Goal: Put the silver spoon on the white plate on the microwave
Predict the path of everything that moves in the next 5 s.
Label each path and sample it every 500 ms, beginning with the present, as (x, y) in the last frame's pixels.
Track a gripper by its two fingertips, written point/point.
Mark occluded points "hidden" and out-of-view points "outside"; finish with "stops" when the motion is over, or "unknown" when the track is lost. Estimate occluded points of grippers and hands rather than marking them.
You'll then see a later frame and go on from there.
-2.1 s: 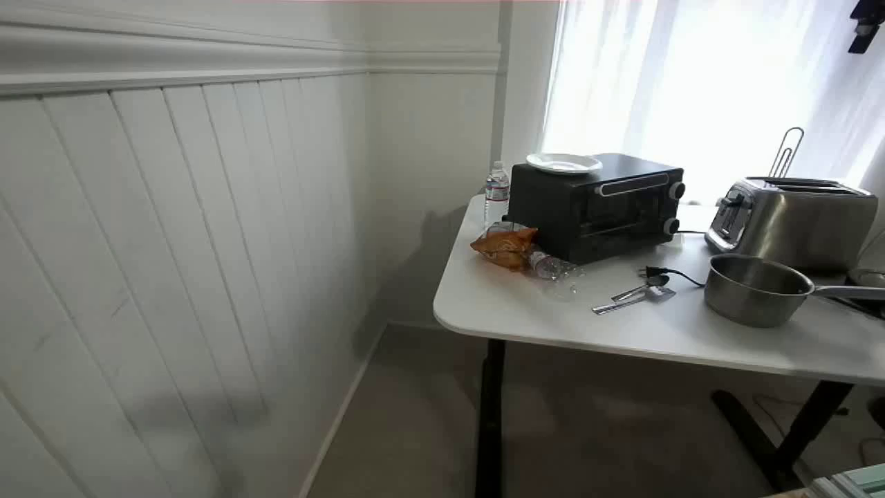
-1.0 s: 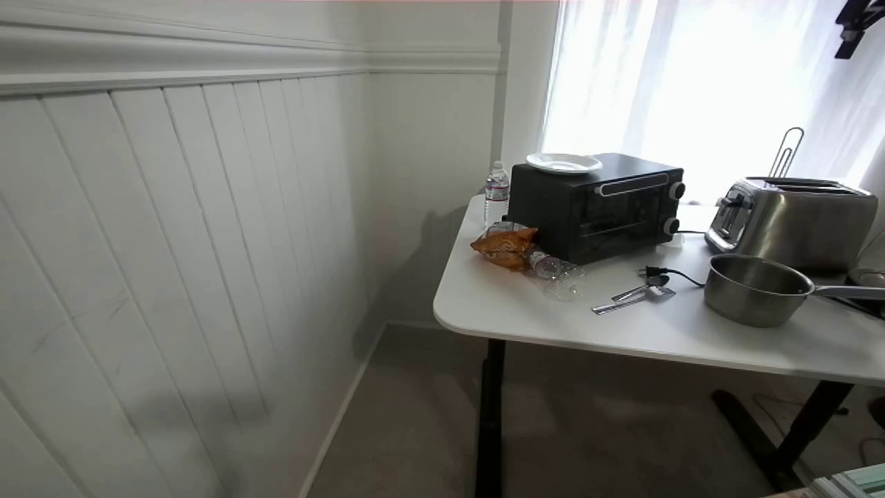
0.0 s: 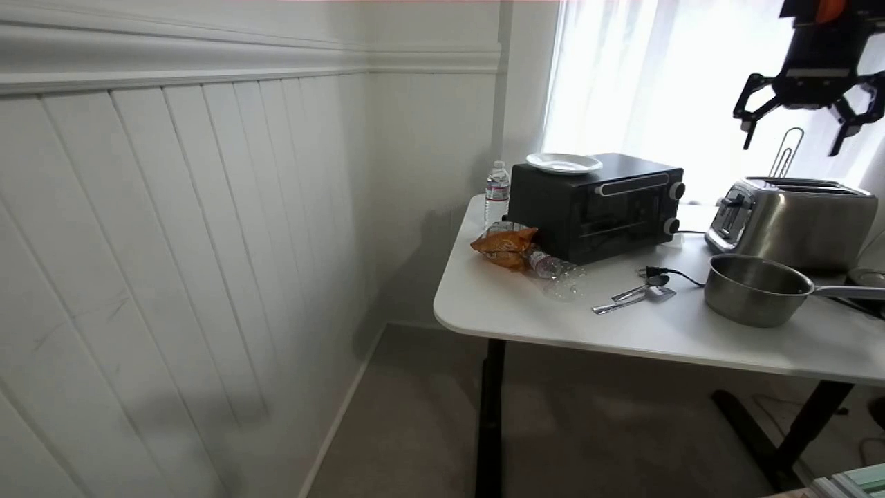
gripper: (830, 156)/(749, 151) (761, 192)/(692, 179) (760, 193)/(691, 181) (708, 232)/(650, 217) (652, 250)/(610, 230) (658, 259)/(620, 240) (660, 271)/(624, 253) (651, 282)/(627, 268) (642, 287)/(623, 275) (645, 290)/(628, 279) (642, 292)/(629, 284)

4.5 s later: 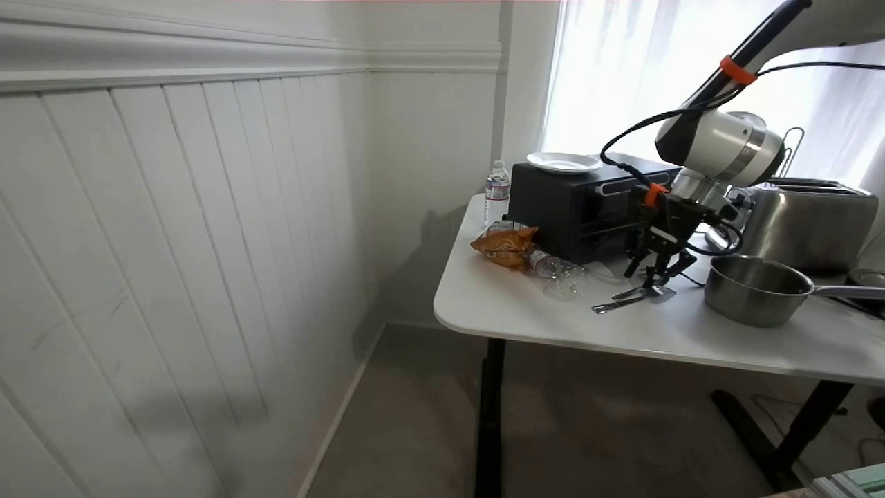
silver spoon: (639, 289) (647, 280) (655, 270) (669, 253) (693, 199) (675, 146) (643, 134) (611, 123) (580, 120) (556, 135) (551, 149)
gripper: (645, 290)/(628, 280) (642, 291)/(630, 284) (636, 283)/(633, 281) (672, 260)/(668, 259) (704, 199)/(699, 199) (670, 145)/(665, 144) (608, 121)/(603, 120) (606, 122)/(601, 121) (581, 122)/(577, 121) (556, 139)/(552, 137) (551, 153)/(548, 152)

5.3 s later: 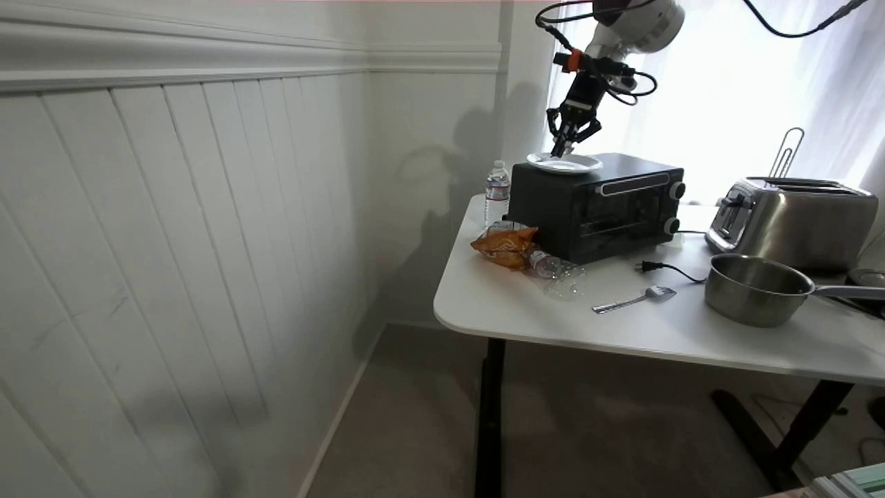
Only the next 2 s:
gripper: (558, 158)/(555, 157) (563, 163)/(560, 162) (574, 156)/(552, 151) (591, 110)/(552, 100) (614, 77)/(573, 66)

